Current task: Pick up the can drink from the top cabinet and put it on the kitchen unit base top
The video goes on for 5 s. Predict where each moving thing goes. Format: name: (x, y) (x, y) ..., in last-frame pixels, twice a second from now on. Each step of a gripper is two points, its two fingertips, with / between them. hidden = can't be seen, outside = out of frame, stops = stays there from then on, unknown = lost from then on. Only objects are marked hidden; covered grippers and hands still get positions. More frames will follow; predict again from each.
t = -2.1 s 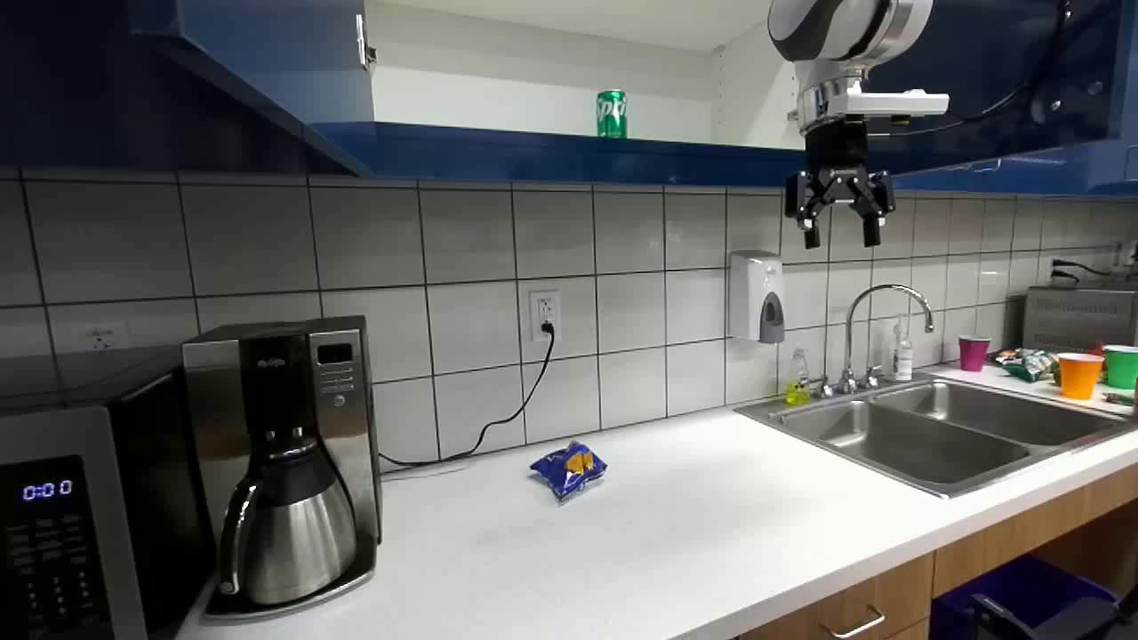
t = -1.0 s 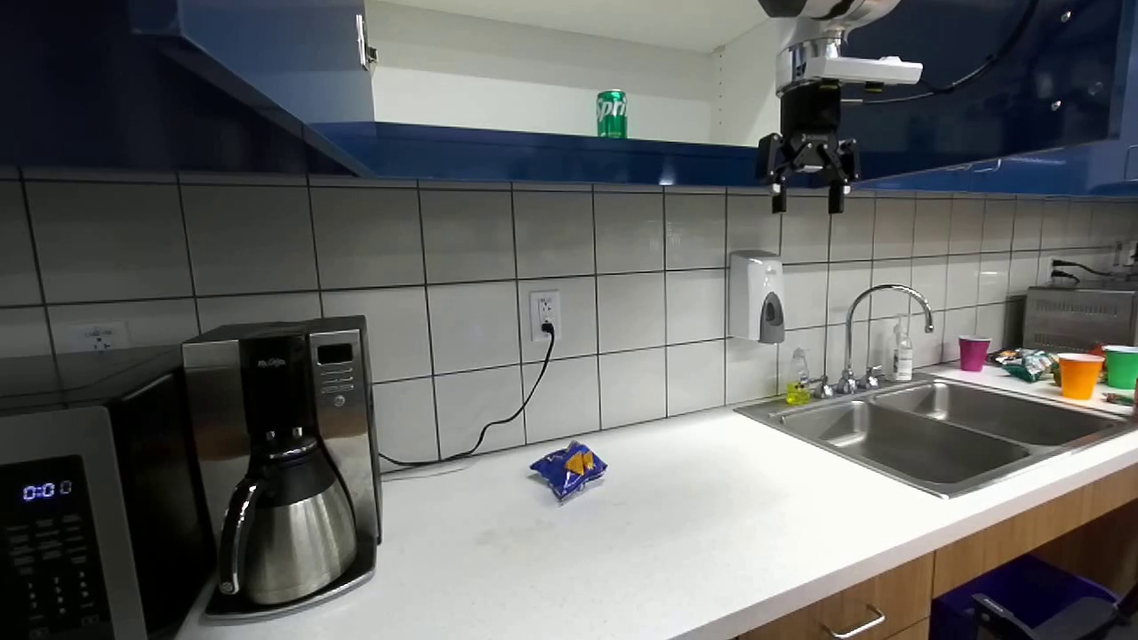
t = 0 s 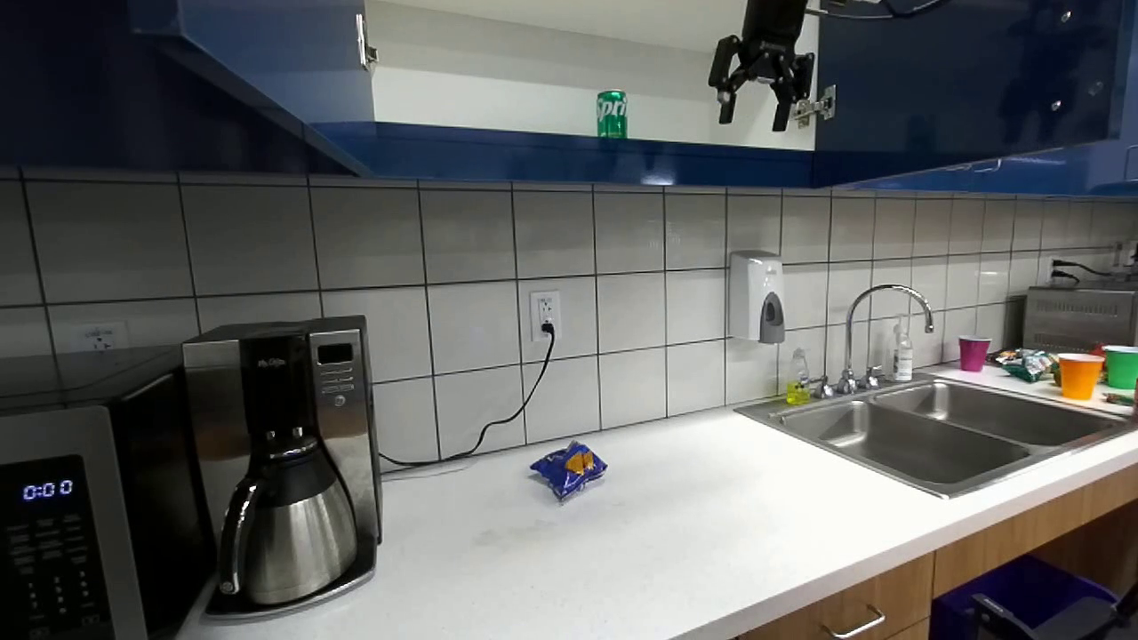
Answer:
gripper: (777, 131)/(729, 125) (750, 112)/(703, 104) (717, 116)/(671, 109) (696, 118)/(652, 111) (683, 122)/(640, 115) (669, 120)/(626, 113) (659, 122)/(616, 116) (651, 127)/(609, 120) (644, 133)/(602, 127) stops

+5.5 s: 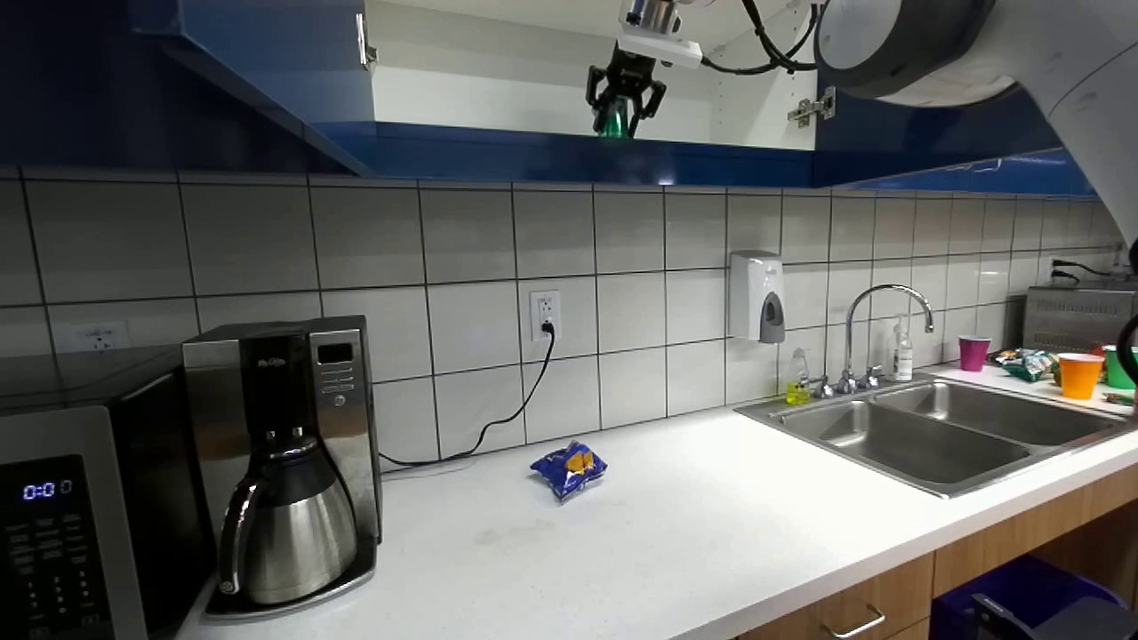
green soda can: (615, 117) (616, 117) (617, 117) (632, 102) (644, 84) (660, 70) (679, 71) (702, 83) (723, 109) (738, 138) (747, 172)
gripper: (630, 136)/(598, 131) (625, 137)/(597, 132) (630, 136)/(602, 132) (647, 117)/(619, 113) (660, 93)/(630, 89) (676, 82)/(645, 77) (696, 81)/(664, 76) (721, 98)/(688, 93) (744, 123)/(710, 117) (760, 150)/(725, 144) (767, 184)/(732, 180)

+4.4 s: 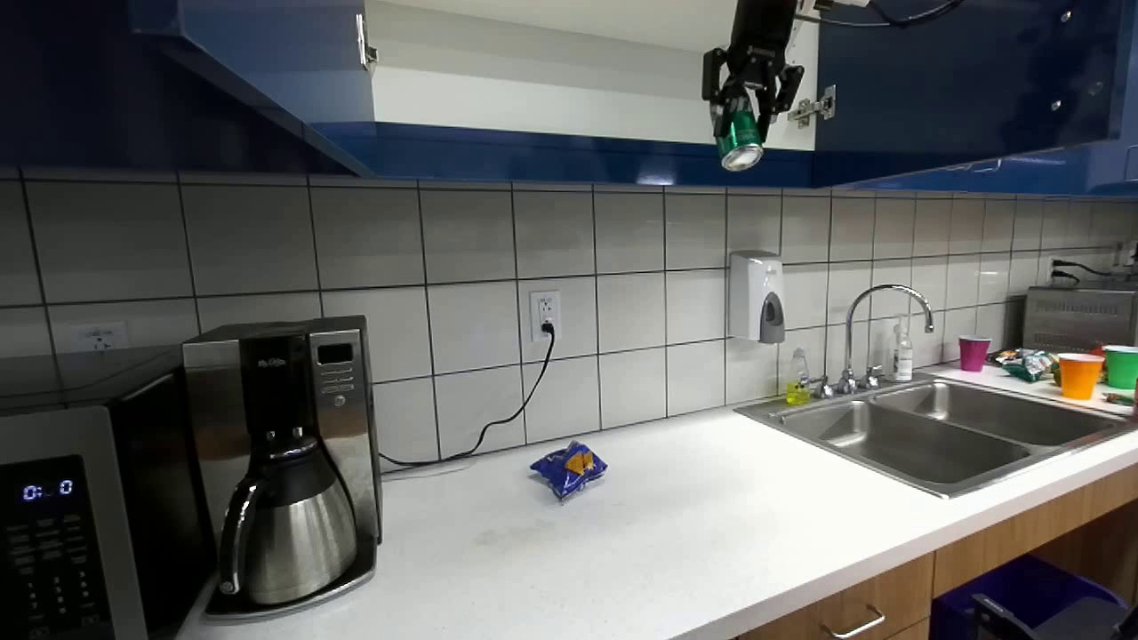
green soda can: (736, 132) (746, 165) (749, 201) (751, 237) (752, 273) (750, 305) (747, 336) (744, 368) (742, 400) (742, 426) (743, 452)
gripper: (757, 143)/(722, 138) (767, 177)/(731, 173) (768, 213)/(734, 209) (770, 249)/(736, 246) (771, 283)/(737, 281) (769, 317)/(737, 317) (765, 347)/(734, 349) (763, 377)/(733, 380) (761, 409)/(732, 413) (759, 437)/(731, 443) (759, 459)/(732, 467)

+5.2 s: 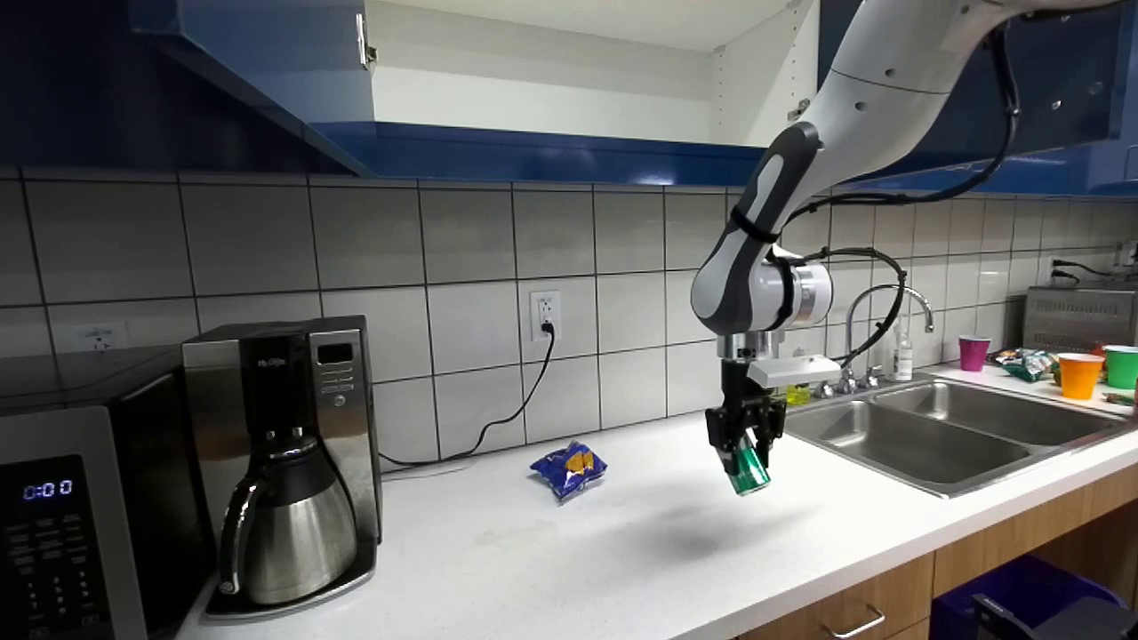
green soda can: (743, 462) (743, 464) (743, 464) (741, 467) (728, 474) (709, 477) (696, 473) (683, 470) (675, 469) stops
gripper: (761, 467)/(734, 474) (761, 469)/(734, 477) (761, 469)/(734, 477) (761, 472)/(734, 481) (746, 479)/(720, 487) (722, 484)/(697, 492) (705, 480)/(679, 488) (695, 476)/(669, 483) (689, 478)/(662, 484) (687, 482)/(661, 487) (686, 486)/(659, 492)

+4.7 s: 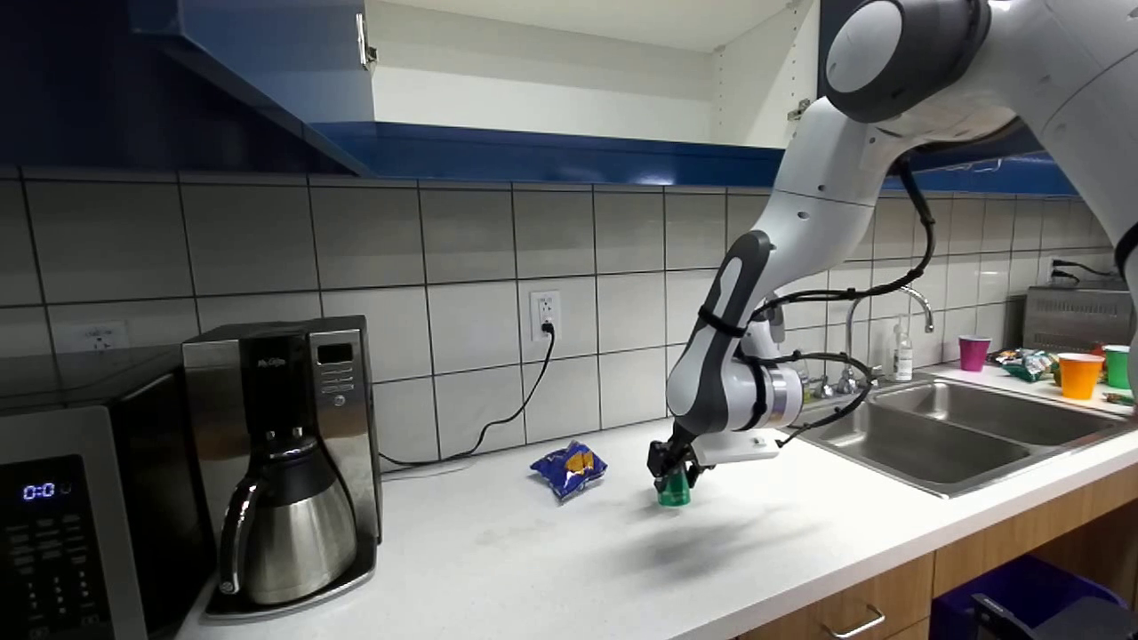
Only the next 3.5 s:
gripper: (687, 484)/(660, 489) (685, 487)/(658, 493) (691, 486)/(656, 493) (699, 488)/(659, 496) (713, 506)/(672, 516) (724, 501)/(683, 513) (739, 484)/(696, 496) (751, 460)/(707, 472)

